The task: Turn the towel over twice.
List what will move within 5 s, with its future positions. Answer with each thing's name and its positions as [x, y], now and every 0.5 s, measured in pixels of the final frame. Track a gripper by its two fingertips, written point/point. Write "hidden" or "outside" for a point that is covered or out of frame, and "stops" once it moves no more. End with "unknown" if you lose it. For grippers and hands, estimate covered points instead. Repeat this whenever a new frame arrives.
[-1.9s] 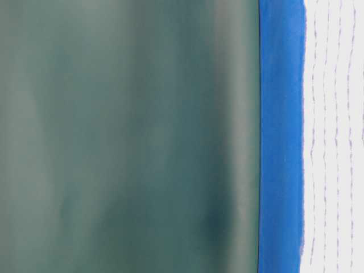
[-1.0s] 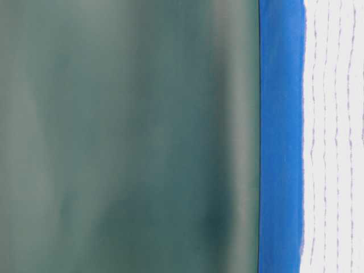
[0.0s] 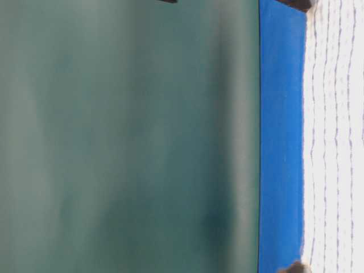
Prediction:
white towel with blue stripes: [338, 136] [338, 136] [328, 136] [285, 134] [214, 132] [184, 131] [224, 134] [288, 137] [328, 138] [333, 139] [338, 139]
left gripper: [309, 267]/[299, 263] [311, 257]/[305, 253] [285, 256]/[282, 253] [211, 248]/[209, 245] [126, 241]/[124, 237] [106, 242]/[103, 238] [178, 255]/[176, 251] outside outside outside outside
right gripper: [306, 11]/[311, 6] [305, 13]/[310, 8] [283, 13]/[286, 8] [219, 16]/[223, 12] [136, 20]/[139, 15] [104, 18]/[107, 14] [164, 6]/[168, 2] outside outside outside outside

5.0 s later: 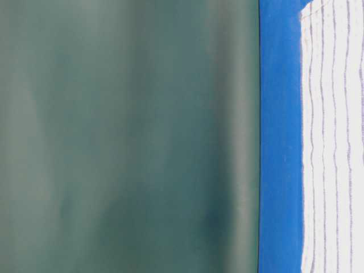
white towel with blue stripes: [338, 139] [338, 139] [338, 139] [338, 139] [338, 139] [338, 139] [338, 139] [335, 139] [286, 142] [205, 151] [191, 146]
left gripper: outside outside outside outside outside [306, 272]/[301, 270] [310, 272]/[306, 270] [301, 272]/[296, 270] [200, 265]/[197, 261] [113, 263]/[110, 259] [104, 262]/[101, 258]
right gripper: outside outside outside outside outside [305, 30]/[310, 24] [303, 28]/[307, 22] [297, 25]/[302, 19] [212, 29]/[215, 24] [127, 36]/[130, 31] [105, 21]/[108, 16]

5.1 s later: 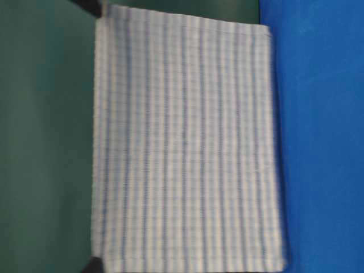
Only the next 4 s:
white towel with blue stripes: [187, 144] [269, 142] [321, 141] [336, 140] stops

